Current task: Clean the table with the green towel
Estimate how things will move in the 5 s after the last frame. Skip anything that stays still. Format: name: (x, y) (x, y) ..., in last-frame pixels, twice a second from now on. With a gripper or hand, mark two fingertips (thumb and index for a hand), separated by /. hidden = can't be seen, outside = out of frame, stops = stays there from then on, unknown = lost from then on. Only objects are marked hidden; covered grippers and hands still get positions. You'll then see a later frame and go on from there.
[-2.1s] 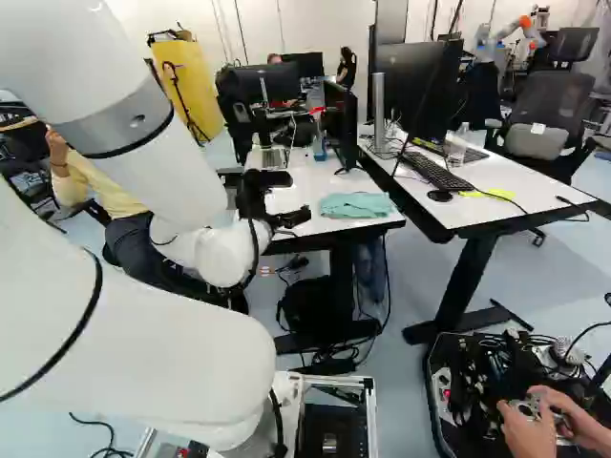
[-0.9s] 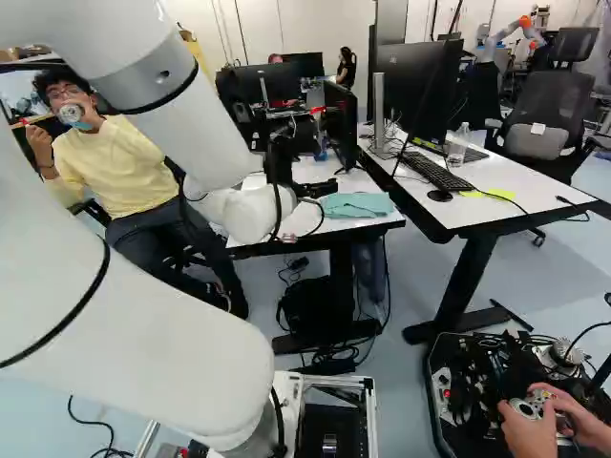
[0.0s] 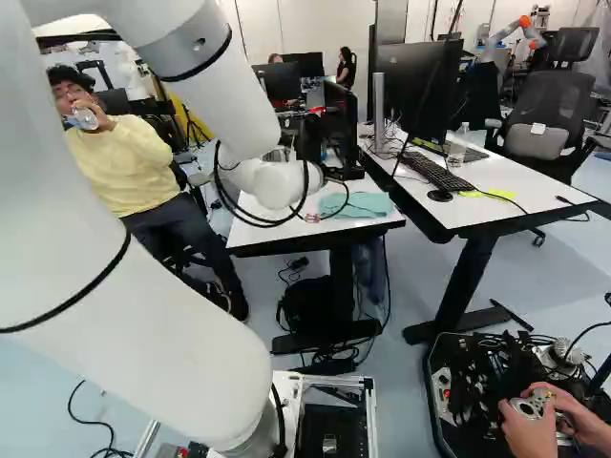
robot's right gripper: (321, 168)/(362, 172) (336, 170)/(376, 175) (340, 170)/(380, 174) (343, 177)/(380, 182) (342, 181)/(380, 187) (341, 185)/(378, 191) (340, 189)/(376, 196) (337, 195)/(373, 200) (333, 201)/(370, 203) (333, 202)/(370, 204) (345, 203)/(359, 204)

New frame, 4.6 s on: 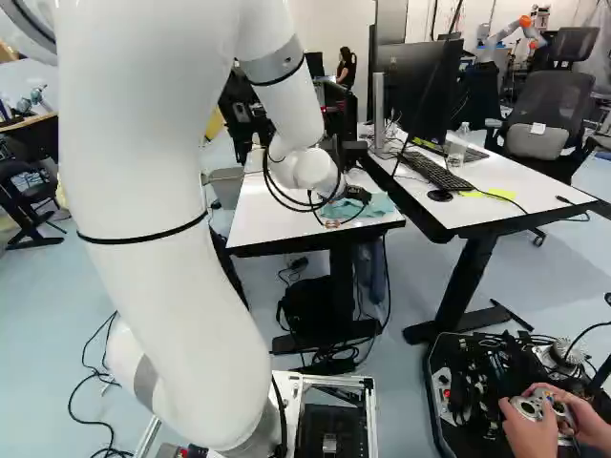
green towel: (356, 205) (357, 203) (358, 201) (359, 199) (351, 191) (343, 183) (330, 172) (314, 161) (302, 156) (294, 156) (286, 156)
robot's right gripper: (334, 202)/(369, 204) (348, 204)/(356, 204) (350, 201)/(354, 202) (349, 196)/(354, 197) (350, 184)/(355, 184) (341, 173)/(346, 173) (327, 162)/(331, 161) (312, 151)/(317, 151) (298, 146)/(302, 145) (288, 149)/(293, 148) (283, 146)/(287, 145)

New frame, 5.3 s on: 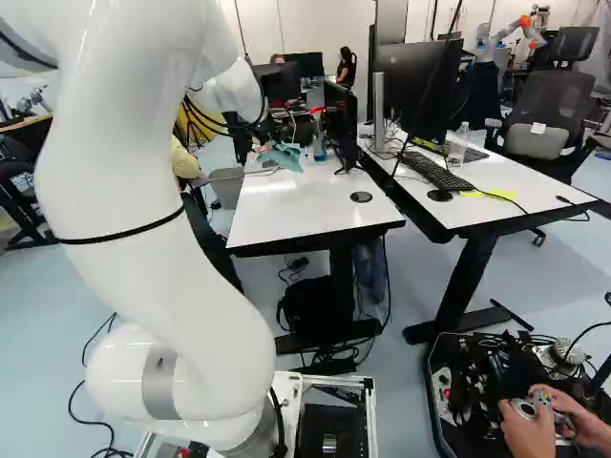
green towel: (282, 156) (271, 159) (266, 161) (266, 162) (264, 159) (260, 157) (259, 160) (259, 166) (260, 172) (260, 176) (261, 179)
robot's right gripper: (278, 146)/(282, 145) (267, 150)/(272, 149) (263, 154)/(267, 153) (264, 154)/(268, 154) (261, 150)/(266, 149) (257, 147)/(261, 146) (257, 153)/(261, 152) (258, 159)/(262, 158) (258, 164)/(262, 163) (259, 169)/(263, 168) (260, 170)/(263, 170)

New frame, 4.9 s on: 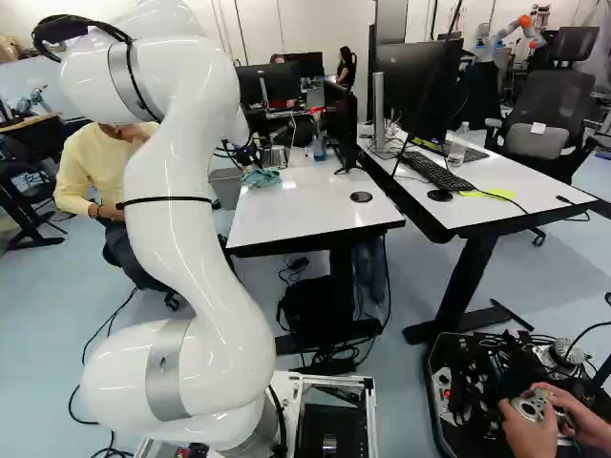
operator's left hand: (548, 404)/(502, 401) (548, 405)/(502, 401) (548, 406)/(502, 401) (548, 406)/(502, 402) (548, 406)/(502, 402) (544, 404)/(502, 402) (539, 403)/(501, 403) (546, 407)/(502, 402) (553, 411)/(503, 402) stops
robot's right gripper: (260, 171)/(263, 170) (260, 171)/(264, 170) (262, 175)/(265, 174) (262, 177)/(266, 176) (262, 181)/(266, 180) (263, 183)/(266, 182) (263, 179)/(266, 178) (265, 176)/(268, 175) (262, 180)/(266, 179) (256, 185)/(260, 185) (257, 187)/(261, 186)

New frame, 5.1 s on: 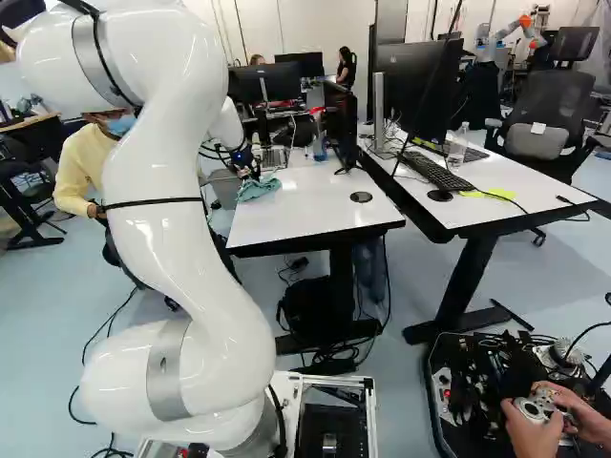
green towel: (258, 188) (254, 189) (246, 191) (239, 194) (239, 195) (246, 192) (252, 186) (258, 181) (262, 175) stops
operator's left hand: (557, 412)/(504, 401) (557, 413)/(504, 399) (558, 414)/(504, 398) (555, 412)/(504, 399) (550, 407)/(503, 400) (543, 403)/(503, 400) (544, 403)/(503, 399) (546, 402)/(503, 399) (543, 406)/(502, 402) (548, 407)/(503, 405) (550, 408)/(504, 406)
robot's right gripper: (257, 186)/(261, 186) (252, 185)/(256, 184) (243, 184)/(248, 183) (237, 186)/(241, 186) (236, 187)/(240, 186) (248, 182)/(252, 182) (252, 176)/(257, 176) (258, 170)/(262, 170) (263, 164)/(267, 164) (261, 163)/(265, 163) (264, 168)/(267, 168)

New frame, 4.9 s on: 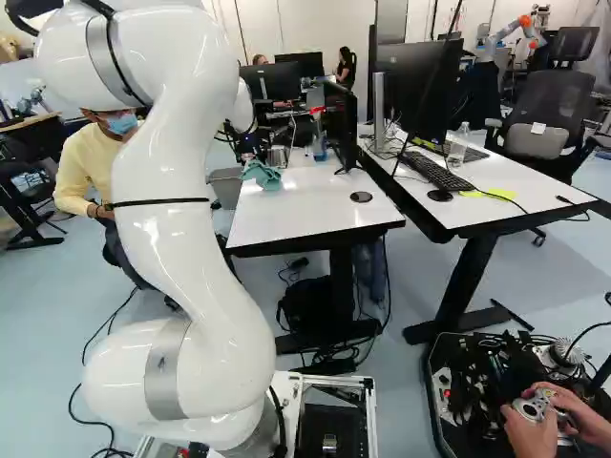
green towel: (263, 176) (264, 181) (264, 184) (264, 185) (263, 184) (260, 183) (264, 179) (273, 178) (280, 181) stops
robot's right gripper: (263, 167)/(267, 167) (265, 174)/(269, 174) (266, 179)/(270, 179) (266, 183)/(270, 183) (264, 187)/(268, 187) (258, 185)/(262, 185) (265, 180)/(268, 180) (275, 179)/(278, 179) (282, 182)/(285, 183) (281, 183)/(285, 183) (277, 180)/(281, 180)

